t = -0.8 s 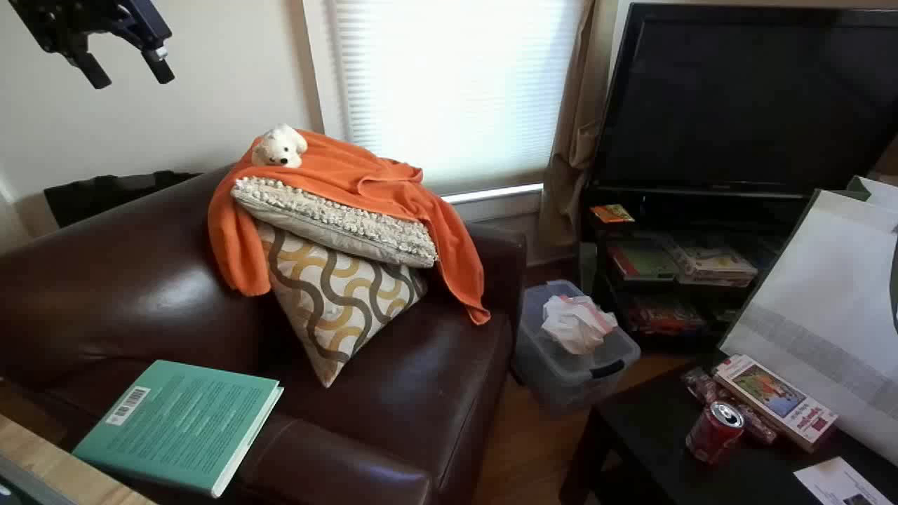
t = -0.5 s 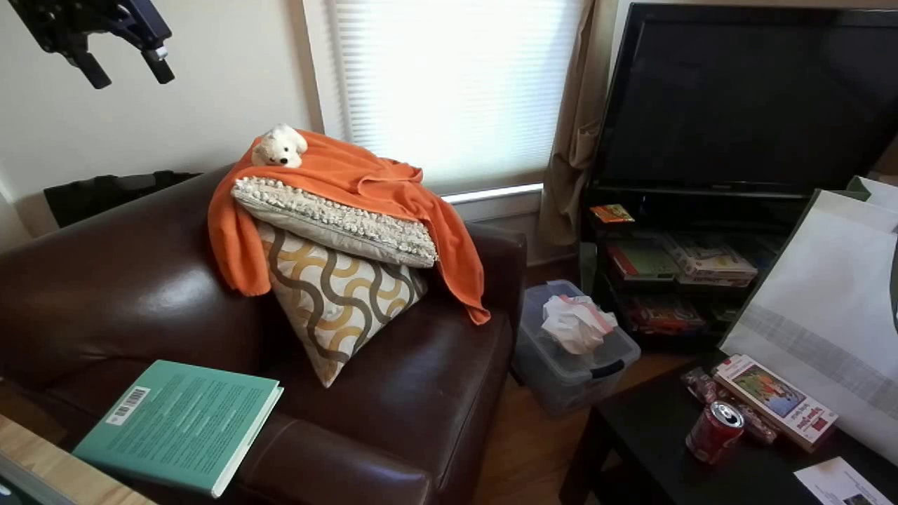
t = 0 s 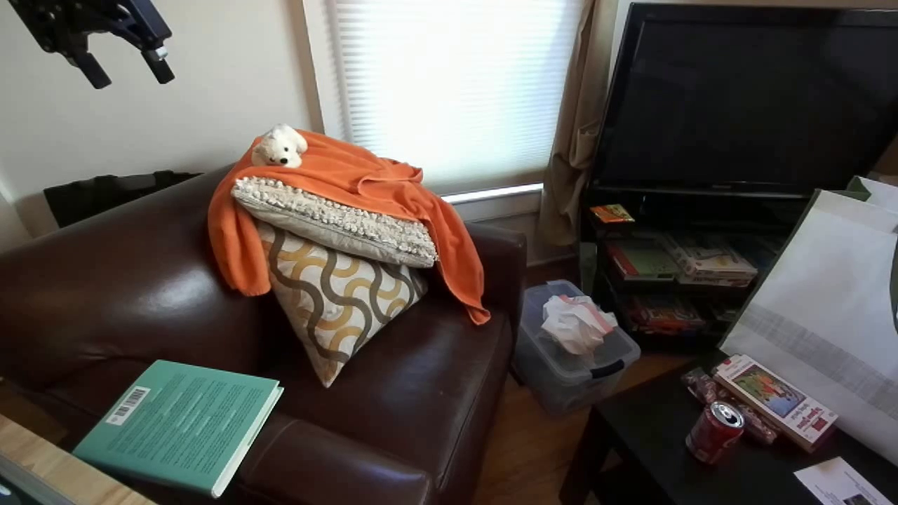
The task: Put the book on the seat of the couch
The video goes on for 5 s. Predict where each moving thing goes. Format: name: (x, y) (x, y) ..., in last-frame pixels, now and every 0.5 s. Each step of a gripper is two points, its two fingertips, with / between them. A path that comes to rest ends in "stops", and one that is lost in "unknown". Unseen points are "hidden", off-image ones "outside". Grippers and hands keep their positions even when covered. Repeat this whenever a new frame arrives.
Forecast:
gripper: (167, 81)/(108, 87) (233, 154)/(175, 146) (269, 249)/(227, 230) (287, 265)/(235, 245) (288, 264)/(232, 245) (342, 321)/(293, 310) (347, 346)/(306, 339) (319, 364)/(286, 357) (293, 382)/(270, 362) (284, 388)/(259, 363) (269, 405)/(241, 379)

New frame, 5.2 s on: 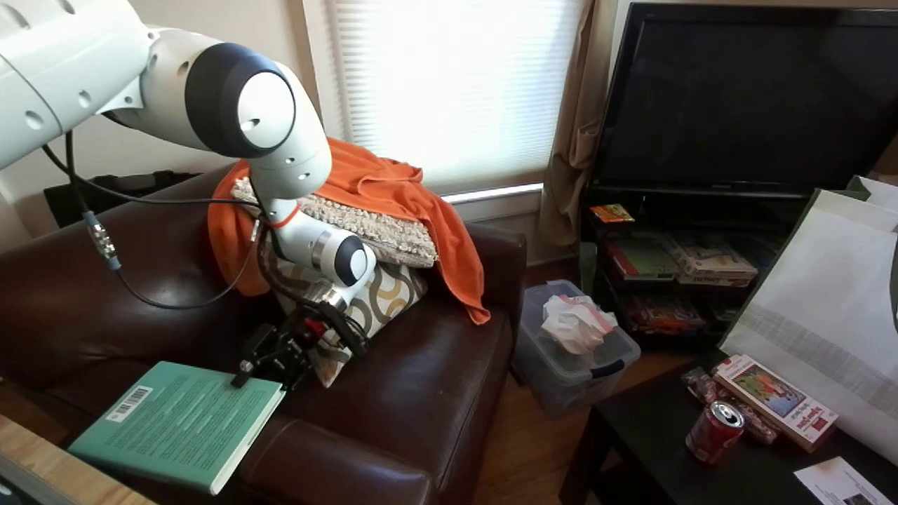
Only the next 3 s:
green hardcover book: (178, 425) (178, 424) (203, 403) (275, 347) (327, 318) (329, 350) (330, 377)
gripper: (265, 408)/(240, 389) (252, 396)/(240, 390) (265, 371)/(257, 367) (324, 314)/(316, 311) (343, 272)/(333, 273) (311, 322)/(301, 325) (315, 305)/(283, 318)

